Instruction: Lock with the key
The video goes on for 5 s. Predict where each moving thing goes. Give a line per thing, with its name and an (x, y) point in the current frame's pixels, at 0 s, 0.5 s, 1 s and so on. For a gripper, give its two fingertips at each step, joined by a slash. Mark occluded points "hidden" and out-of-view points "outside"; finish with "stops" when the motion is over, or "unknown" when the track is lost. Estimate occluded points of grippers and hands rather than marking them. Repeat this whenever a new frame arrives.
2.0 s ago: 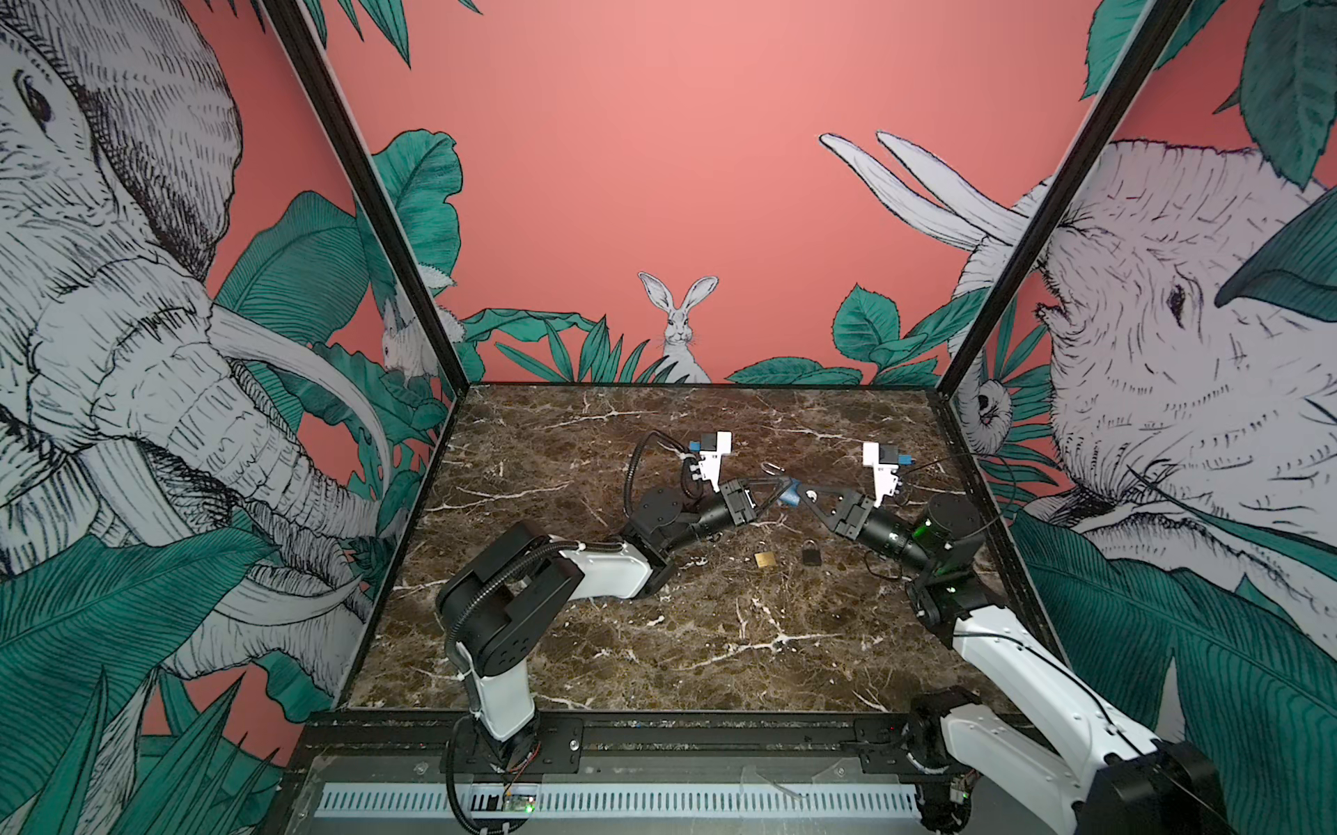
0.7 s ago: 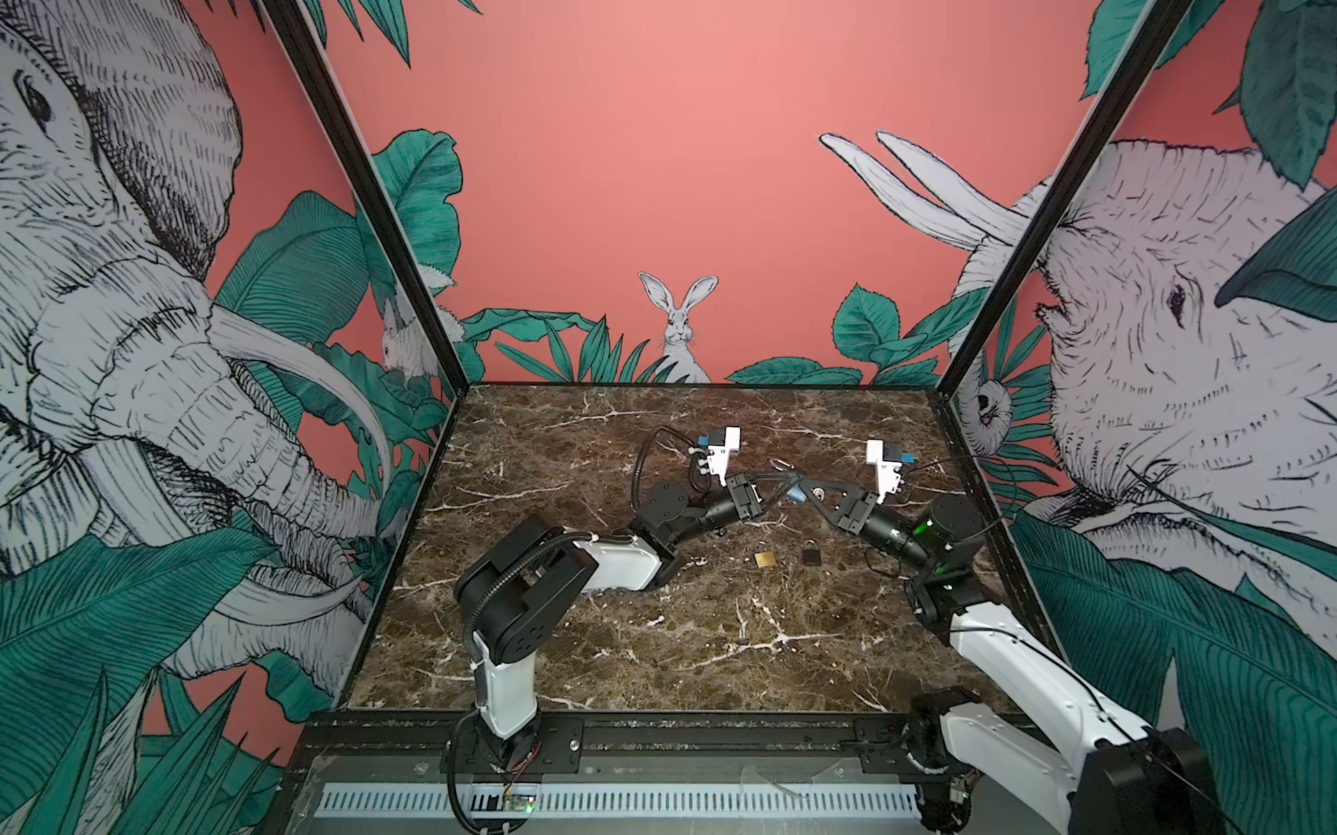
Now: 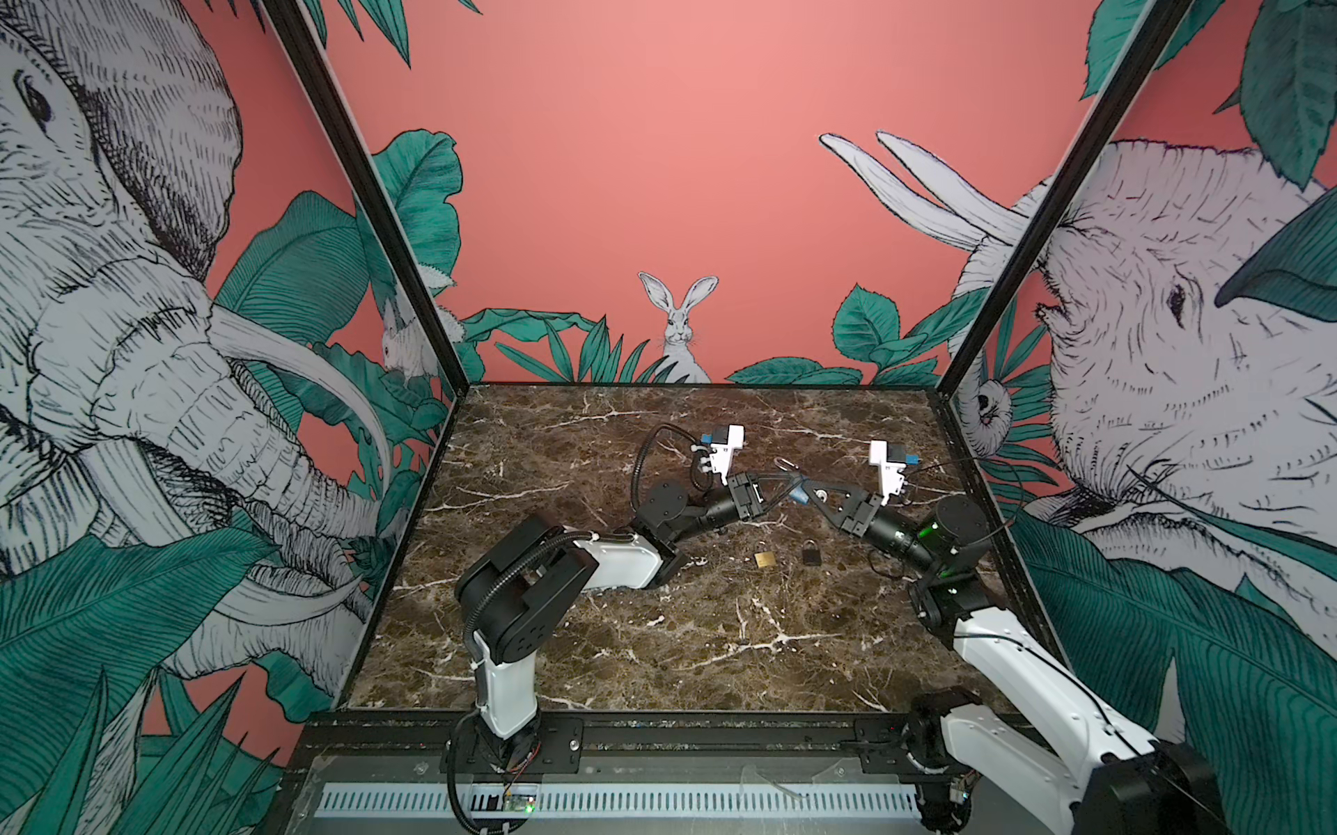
left gripper: (796, 476)/(800, 484) (798, 472)/(802, 481) (797, 473)/(801, 486) (794, 476)/(798, 495) (781, 473)/(785, 489) (749, 467)/(752, 477) (741, 474)/(744, 485) (742, 484)/(744, 494) (750, 490)/(751, 501) (764, 495)/(764, 507) (777, 501)/(777, 514)
right gripper: (808, 482)/(802, 495) (804, 483)/(800, 493) (803, 487)/(798, 497) (805, 488)/(801, 499) (811, 488)/(806, 498) (820, 488)/(815, 499) (820, 498)/(816, 510) (813, 509)/(809, 521) (808, 512)/(804, 523) (803, 508)/(800, 521) (798, 505)/(796, 520)

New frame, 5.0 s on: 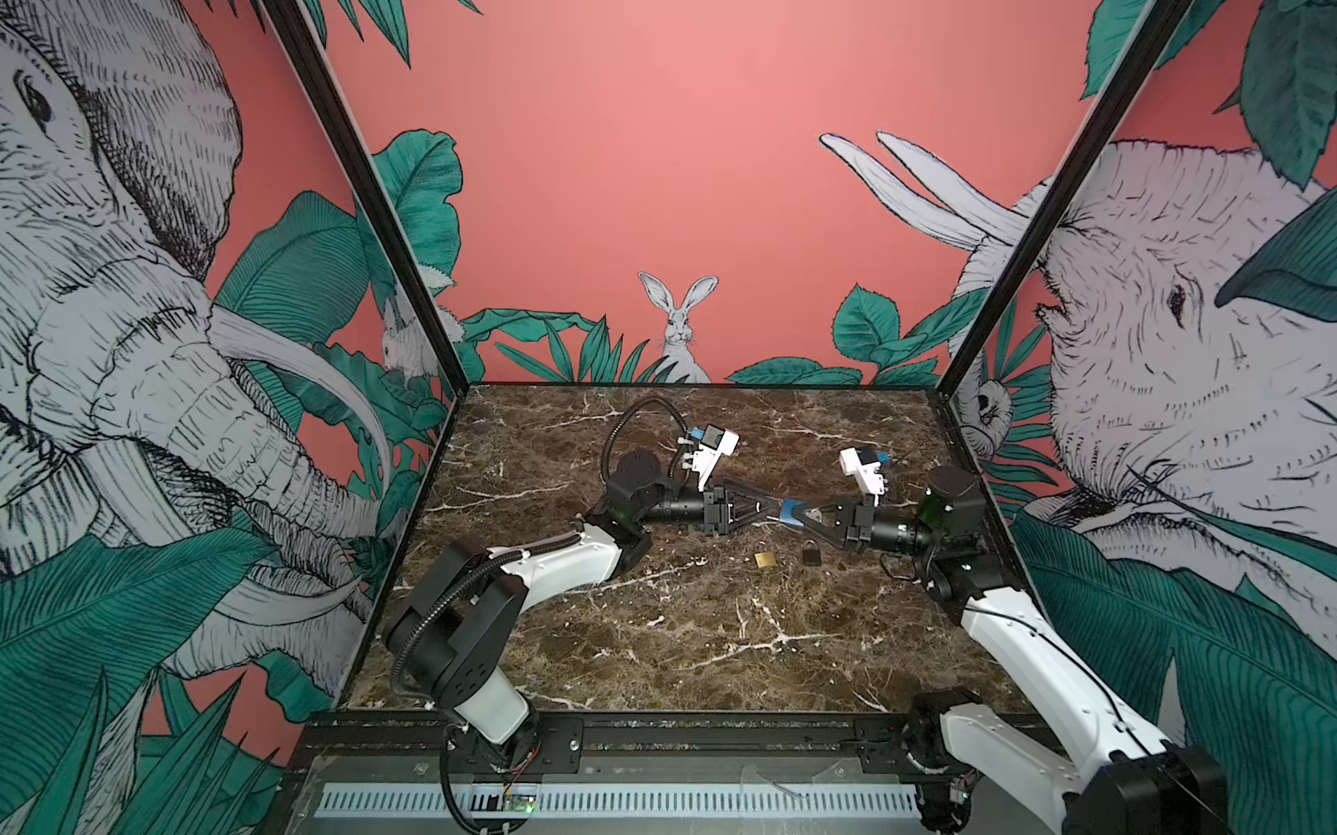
blue padlock: (785, 511) (787, 511) (788, 512) (790, 514) (793, 515) (789, 511) (780, 504) (767, 496) (764, 506) (758, 517) (745, 520)
small silver key: (810, 514) (812, 515) (814, 517) (816, 519) (818, 521) (814, 517) (805, 510) (792, 500) (788, 509) (781, 520) (768, 523)
left gripper: (777, 501)/(777, 514) (772, 501)/(772, 514) (768, 502)/(768, 514) (767, 503)/(767, 514) (770, 503)/(770, 513) (766, 500)/(766, 509) (759, 495)/(759, 504) (748, 490)/(748, 498) (732, 498)/(732, 506) (726, 509)/(726, 518) (735, 515)/(735, 526)
right gripper: (798, 505)/(796, 520) (799, 506)/(797, 520) (801, 508)/(799, 521) (803, 510)/(800, 522) (805, 513)/(801, 523) (799, 508)/(796, 519) (790, 500)/(787, 510) (777, 492)/(775, 502) (775, 503)/(772, 511) (769, 513)/(765, 522) (755, 516)/(753, 525)

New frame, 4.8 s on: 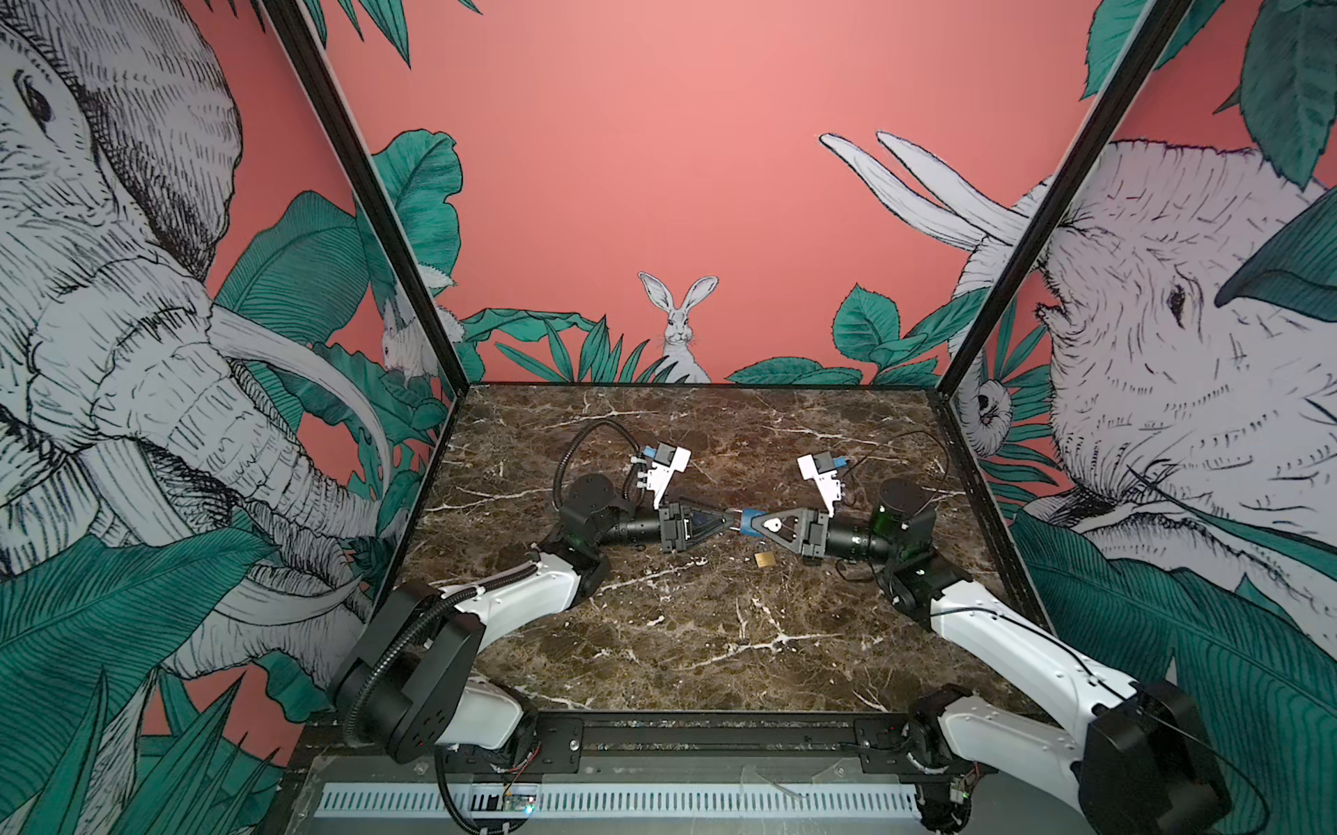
blue padlock: (746, 520) (744, 520) (744, 522) (747, 516) (749, 512) (750, 510) (750, 511) (744, 508) (725, 515) (699, 528) (673, 539)
small silver key: (769, 524) (767, 522) (767, 524) (769, 518) (771, 513) (772, 510) (773, 509) (777, 507) (774, 521) (765, 549) (726, 568)
left gripper: (731, 514)/(731, 524) (742, 518)/(742, 528) (747, 516)/(747, 526) (749, 510)/(749, 520) (749, 506)/(749, 516) (748, 504)/(748, 514) (748, 504)/(748, 514) (743, 501)/(743, 510) (725, 508)/(725, 517) (699, 522)/(699, 530) (674, 535)/(673, 543)
right gripper: (756, 516)/(754, 526) (752, 516)/(752, 524) (752, 517)/(752, 526) (755, 512)/(753, 520) (765, 508)/(764, 516) (773, 507)/(772, 516) (776, 507)/(774, 514) (783, 505)/(781, 511) (782, 519)/(779, 525) (772, 547)/(767, 553) (730, 566)/(726, 572)

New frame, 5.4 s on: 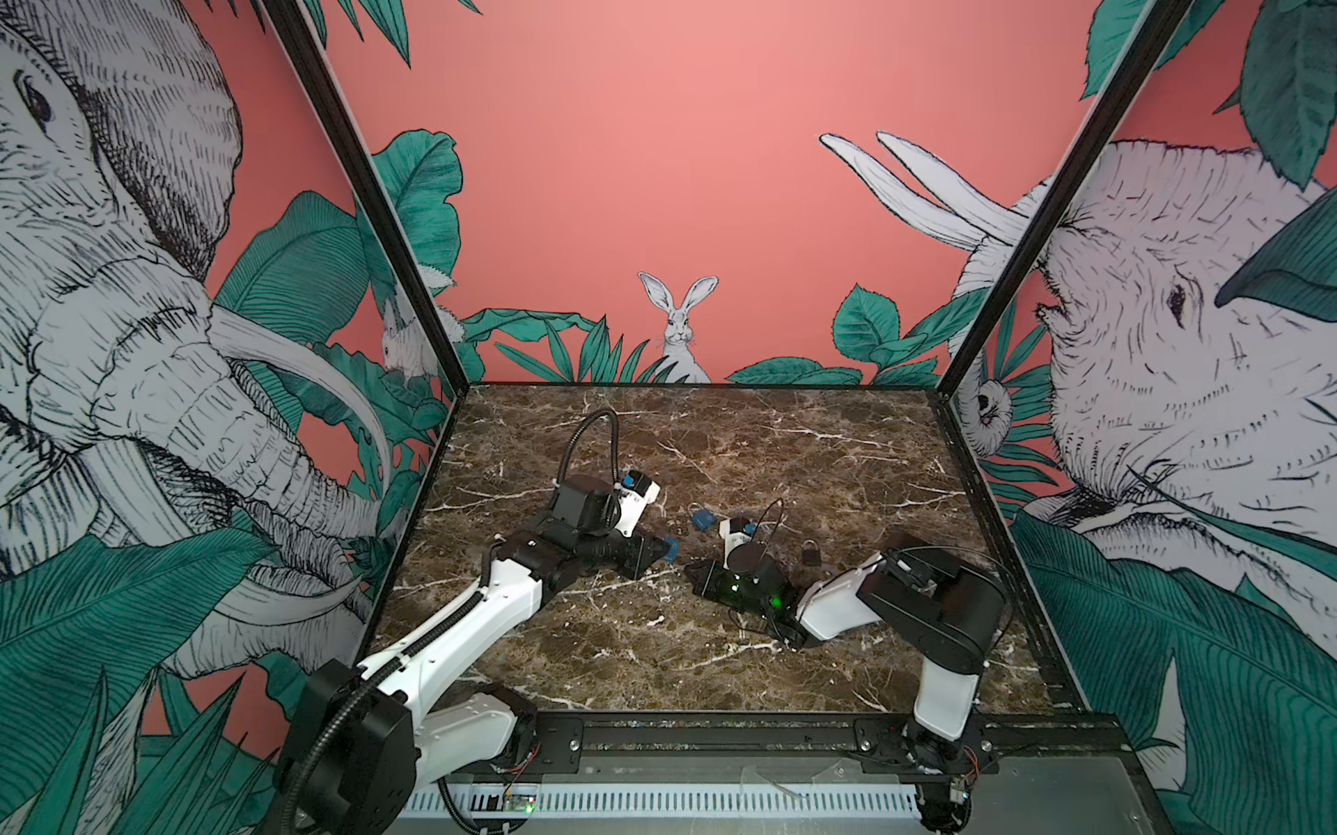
blue padlock: (666, 551) (670, 567) (673, 581) stops
left gripper: (668, 545)/(664, 553) (673, 561)/(668, 568) (677, 574)/(671, 581) (680, 576)/(672, 583) (689, 573)/(677, 584) (688, 551)/(673, 569) (657, 515)/(641, 531) (618, 497)/(593, 497) (594, 501)/(570, 501) (570, 505)/(547, 505) (570, 505)/(547, 505)
right gripper: (691, 566)/(687, 572) (691, 565)/(687, 571) (695, 564)/(690, 570) (710, 564)/(705, 573) (719, 562)/(712, 573) (719, 549)/(713, 562) (749, 530)/(741, 542) (829, 520)/(819, 530) (854, 523)/(841, 531) (879, 526)/(863, 532) (884, 518)/(867, 522)

